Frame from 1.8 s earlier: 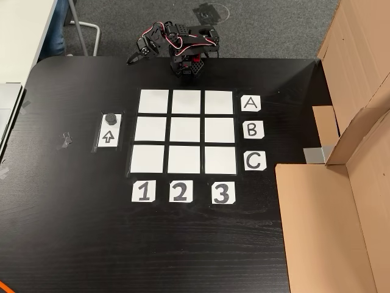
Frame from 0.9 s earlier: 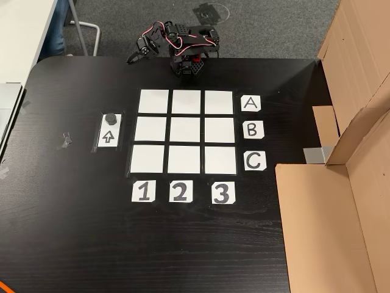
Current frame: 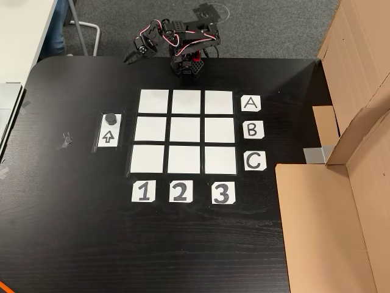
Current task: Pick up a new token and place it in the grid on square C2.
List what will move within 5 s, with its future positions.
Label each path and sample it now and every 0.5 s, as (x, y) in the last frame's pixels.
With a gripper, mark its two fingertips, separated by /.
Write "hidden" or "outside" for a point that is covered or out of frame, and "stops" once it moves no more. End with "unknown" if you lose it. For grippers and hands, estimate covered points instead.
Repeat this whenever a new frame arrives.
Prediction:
gripper: (126, 64)/(124, 63) (124, 60)/(115, 59) (120, 58)/(103, 56) (112, 62)/(88, 62) (108, 75)/(84, 80) (110, 85)/(86, 93) (111, 95)/(88, 106) (116, 105)/(94, 117) (119, 110)/(97, 123) stops

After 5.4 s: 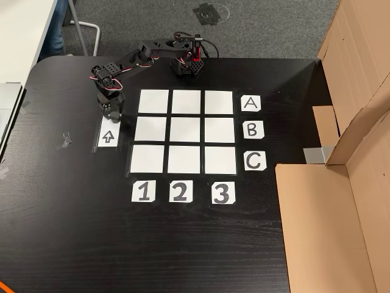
dark gray octagonal token: (115, 117) (115, 117) (114, 114) (120, 114) (135, 119) (158, 126) (167, 132) (172, 138) (177, 143) (180, 147) (180, 150)
gripper: (119, 114)/(110, 118) (118, 114)/(111, 118) (114, 110)/(105, 113) (122, 112)/(115, 116) (136, 116)/(130, 122) (160, 124)/(155, 130) (169, 129)/(164, 136) (172, 136)/(168, 142) (177, 141)/(173, 148) (179, 144)/(176, 151) (179, 147)/(176, 154)

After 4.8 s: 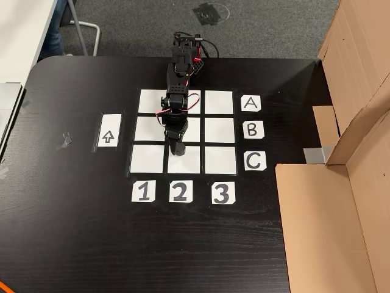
gripper: (179, 146)/(176, 153) (180, 148)/(177, 155) (181, 148)/(175, 162) (176, 140)/(166, 155) (157, 125)/(142, 137) (128, 95)/(110, 95) (108, 64)/(104, 61) (110, 47)/(110, 47) (114, 46)/(114, 46) (120, 51)/(120, 51) (122, 57)/(122, 57)

